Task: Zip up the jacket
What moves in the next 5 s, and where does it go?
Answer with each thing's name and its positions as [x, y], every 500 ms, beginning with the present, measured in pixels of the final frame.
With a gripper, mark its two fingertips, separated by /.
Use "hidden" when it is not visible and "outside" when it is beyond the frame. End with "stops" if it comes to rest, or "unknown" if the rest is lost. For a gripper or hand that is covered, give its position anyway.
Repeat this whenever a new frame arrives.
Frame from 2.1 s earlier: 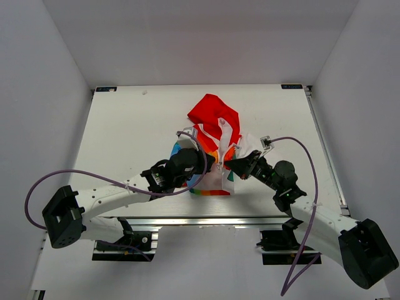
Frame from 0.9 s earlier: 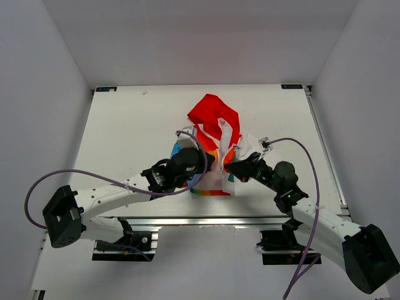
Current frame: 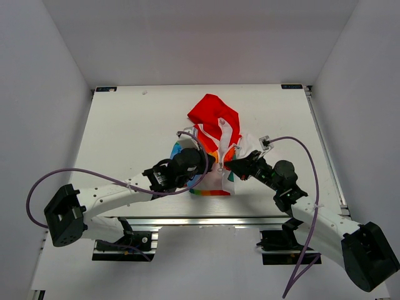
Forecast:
robot's left gripper: [214, 158]/[214, 158] [214, 157]/[214, 157] [214, 157]/[214, 157] [214, 157]/[214, 157] [214, 157]/[214, 157] [214, 157]/[214, 157] [214, 158]/[214, 158] [214, 159]/[214, 159] [211, 183]/[211, 183] [198, 201]/[210, 205] [200, 201]/[211, 204]
robot's right gripper: [225, 162]/[225, 162] [225, 162]/[225, 162] [225, 162]/[225, 162] [224, 161]/[224, 161] [225, 160]/[225, 160] [226, 160]/[226, 160] [226, 161]/[226, 161] [224, 161]/[224, 161] [235, 171]/[235, 171] [238, 180]/[238, 180] [238, 179]/[238, 179]

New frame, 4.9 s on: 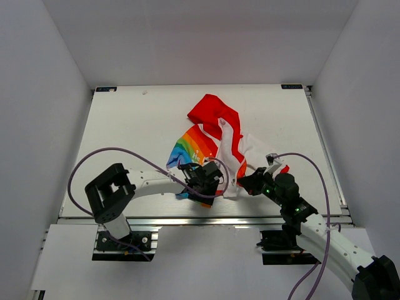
robot's left gripper: [200, 200]/[211, 203] [200, 201]/[212, 204] [208, 203]/[208, 203] [203, 194]/[203, 194] [212, 165]/[212, 165] [215, 164]/[215, 164] stops
robot's right gripper: [238, 179]/[238, 179] [240, 177]/[240, 177] [243, 176]/[243, 176] [238, 178]/[238, 178] [228, 172]/[228, 172] [226, 168]/[226, 168] stops

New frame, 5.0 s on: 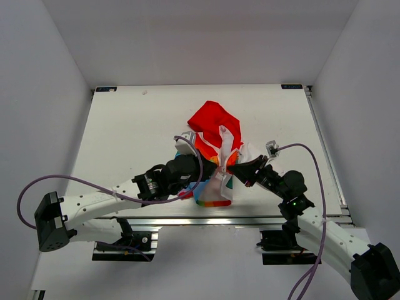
robot's left gripper: [216, 164]/[216, 164] [216, 164]/[216, 164] [217, 164]/[217, 164] [216, 165]/[216, 165] [216, 165]/[216, 165] [217, 165]/[217, 165] [217, 167]/[217, 167] [217, 167]/[217, 167] [218, 172]/[218, 172] [218, 177]/[218, 177] [219, 182]/[219, 182]

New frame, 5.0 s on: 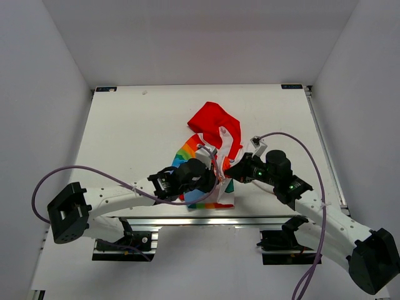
robot's left gripper: [219, 182]/[219, 182] [219, 190]/[219, 190] [218, 190]/[218, 190] [217, 191]/[217, 191] [217, 189]/[217, 189] [217, 188]/[217, 188] [218, 187]/[218, 187] [218, 187]/[218, 187] [218, 191]/[218, 191] [214, 193]/[214, 193] [213, 196]/[213, 196]
robot's right gripper: [225, 171]/[225, 171] [226, 176]/[235, 172] [228, 195]/[238, 188] [220, 207]/[227, 200] [213, 198]/[222, 193] [215, 194]/[219, 192] [216, 192]/[219, 190] [217, 191]/[217, 191] [217, 190]/[217, 190] [214, 182]/[214, 182] [214, 174]/[214, 174]

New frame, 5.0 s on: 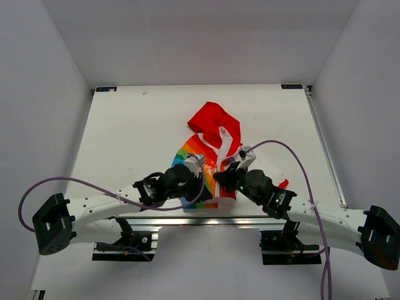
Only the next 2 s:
robot's left gripper: [212, 197]/[212, 197] [201, 211]/[201, 211] [198, 210]/[198, 210] [195, 209]/[197, 209] [177, 190]/[199, 192]
robot's right gripper: [214, 173]/[214, 173] [217, 149]/[217, 149] [211, 130]/[211, 130] [210, 130]/[212, 130] [223, 114]/[240, 115]

